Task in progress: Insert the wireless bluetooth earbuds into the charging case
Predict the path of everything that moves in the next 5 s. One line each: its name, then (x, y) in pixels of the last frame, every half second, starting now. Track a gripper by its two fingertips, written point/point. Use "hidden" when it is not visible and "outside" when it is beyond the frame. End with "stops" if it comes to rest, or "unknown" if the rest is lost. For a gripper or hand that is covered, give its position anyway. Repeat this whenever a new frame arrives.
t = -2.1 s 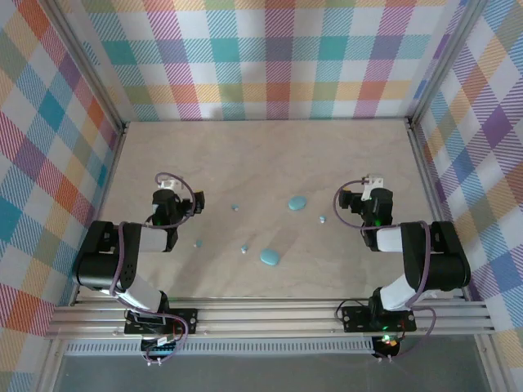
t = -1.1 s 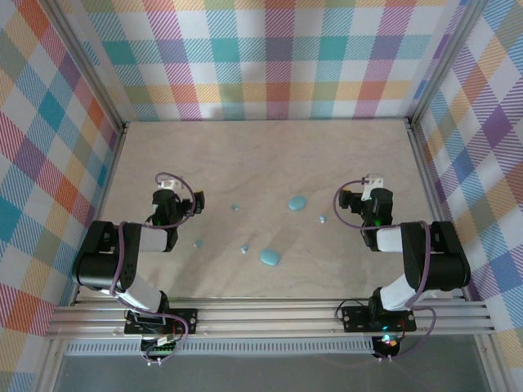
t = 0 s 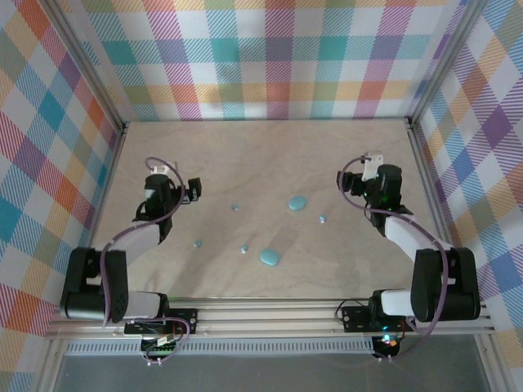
teal charging case: (270, 257) (270, 257) (270, 257) (270, 257) (269, 254) (260, 243) (263, 232) stops
robot's left gripper: (165, 182)/(193, 180) (197, 199)/(222, 198) (206, 215)/(228, 215) (202, 222)/(226, 220) (201, 218)/(225, 217) (196, 212)/(218, 216) (218, 195)/(237, 217) (251, 209)/(258, 236) (259, 219)/(263, 243) (261, 225)/(263, 243) (262, 227)/(263, 242)
robot's right gripper: (341, 172)/(364, 170) (280, 226)/(295, 208) (270, 262)/(278, 241) (271, 267)/(281, 248) (274, 259)/(279, 249) (265, 255)/(269, 246) (267, 233)/(270, 223) (273, 243)/(276, 233) stops

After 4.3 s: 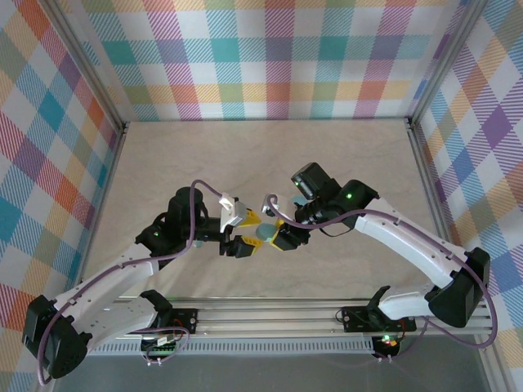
teal charging case: (266, 232) (266, 232) (265, 231) (265, 231) (264, 232) (263, 233) (264, 233) (265, 232) (265, 232) (254, 229) (253, 223)
robot's left gripper: (261, 223)/(263, 243) (262, 227)/(263, 242) (262, 227)/(263, 242) (264, 230)/(265, 242) (264, 232)/(265, 239) (263, 229)/(264, 243) (263, 229)/(264, 244) (264, 233)/(265, 242) (264, 234)/(265, 240) (252, 231)/(254, 238) (252, 226)/(254, 233)
robot's right gripper: (273, 243)/(275, 233) (272, 242)/(274, 232) (271, 242)/(273, 233) (271, 243)/(273, 234) (271, 244)/(273, 235) (271, 244)/(273, 235) (271, 244)/(273, 235) (271, 244)/(273, 235) (269, 245)/(274, 224) (266, 232)/(273, 208) (260, 231)/(267, 207)

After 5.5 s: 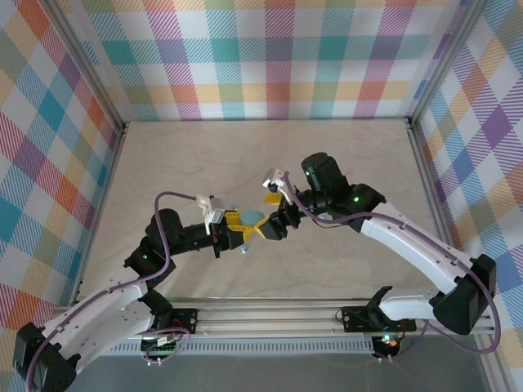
teal charging case: (252, 218) (251, 218) (248, 217) (243, 215) (235, 214) (226, 216) (217, 220) (208, 225) (211, 226) (214, 228) (227, 223)
robot's left gripper: (250, 222)/(253, 229) (250, 226)/(253, 233) (247, 224)/(250, 230) (245, 222)/(249, 227) (233, 222)/(238, 227) (225, 224)/(230, 229) (217, 228)/(222, 233) (208, 232)/(214, 237) (204, 233)/(210, 238) (209, 234)/(214, 239) (231, 228)/(235, 236)
robot's right gripper: (256, 225)/(265, 201) (259, 209)/(271, 191) (258, 208)/(271, 190) (263, 207)/(279, 192) (270, 217)/(281, 217) (254, 247)/(258, 246) (244, 251)/(253, 250) (239, 248)/(249, 248) (240, 249)/(247, 248) (259, 242)/(262, 242) (279, 207)/(281, 207)

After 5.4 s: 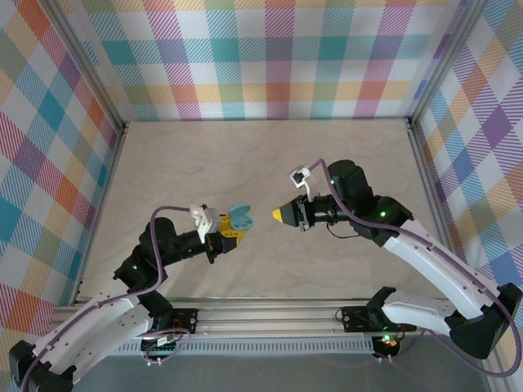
teal charging case: (240, 217) (242, 219) (241, 219) (242, 217) (243, 216) (244, 216) (243, 213) (241, 212) (240, 209) (237, 212) (227, 217)
teal earbud: hidden (249, 220) (247, 222) (247, 222) (248, 222) (249, 222) hidden hidden hidden (242, 219) (234, 220)
robot's left gripper: (240, 223)/(243, 231) (241, 226)/(244, 234) (242, 226)/(245, 234) (243, 223)/(246, 231) (244, 223)/(247, 230) (244, 224)/(247, 231) (243, 222)/(246, 229) (242, 220)/(246, 227) (242, 218)/(245, 225) (239, 218)/(242, 225) (227, 222)/(230, 230)
robot's right gripper: (275, 213)/(277, 211) (255, 218)/(256, 216) (249, 219)/(250, 215) (249, 222)/(249, 218) (250, 225)/(251, 219) (250, 228)/(252, 217) (246, 225)/(251, 214) (243, 221)/(249, 211) (241, 218)/(249, 207) (247, 211)/(255, 199) (264, 187)/(274, 184)

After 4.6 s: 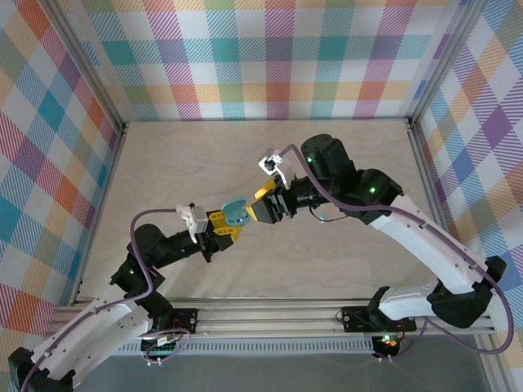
teal charging case: (236, 212) (225, 218) (220, 220) (217, 223) (215, 224) (214, 225) (213, 227) (220, 224) (229, 219) (232, 218) (235, 215)
teal earbud: (242, 219) (232, 221) (227, 223) (225, 226) (223, 227) (222, 228) (220, 231) (227, 227) (236, 222) (238, 221) (241, 219)
robot's left gripper: (236, 218)/(240, 226) (225, 223)/(229, 231) (222, 225)/(225, 234) (219, 228)/(222, 237) (217, 228)/(221, 237) (216, 230)/(220, 239) (214, 232)/(218, 241) (216, 230)/(220, 238) (229, 222)/(233, 230) (232, 224)/(236, 232) (236, 221)/(240, 228)
robot's right gripper: (249, 208)/(257, 196) (262, 186)/(272, 184) (214, 211)/(223, 210) (204, 235)/(212, 234) (194, 243)/(204, 241) (194, 242)/(204, 241) (195, 243)/(202, 241) (215, 237)/(218, 236) (274, 227)/(276, 226) (280, 241)/(287, 240) (289, 223)/(297, 224)

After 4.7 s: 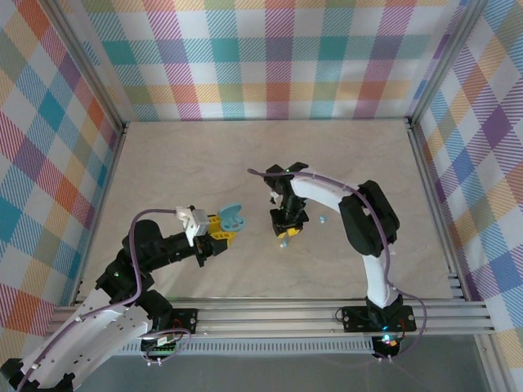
teal charging case: (231, 218) (237, 214) (243, 209) (246, 207) (244, 209) (243, 211) (242, 212) (242, 213) (241, 214) (243, 211) (251, 204)
teal earbud: (238, 221) (244, 217) (250, 213) (253, 211) (251, 212) (249, 214) (248, 216) (248, 216) (247, 217) (250, 215) (257, 209)
robot's left gripper: (231, 224)/(235, 231) (244, 218)/(247, 225) (247, 211)/(251, 219) (245, 214)/(248, 222) (243, 215)/(247, 223) (242, 216)/(246, 224) (241, 218)/(244, 226) (241, 219)/(244, 227) (239, 219)/(243, 227) (239, 220)/(242, 228) (245, 212)/(249, 219)
robot's right gripper: (282, 235)/(290, 234) (299, 243)/(304, 244) (285, 245)/(291, 248) (282, 243)/(287, 246) (280, 241)/(286, 244) (280, 235)/(285, 237) (279, 237)/(285, 240) (278, 236)/(283, 238) (276, 234)/(281, 236) (279, 234)/(281, 235) (286, 226)/(288, 227)

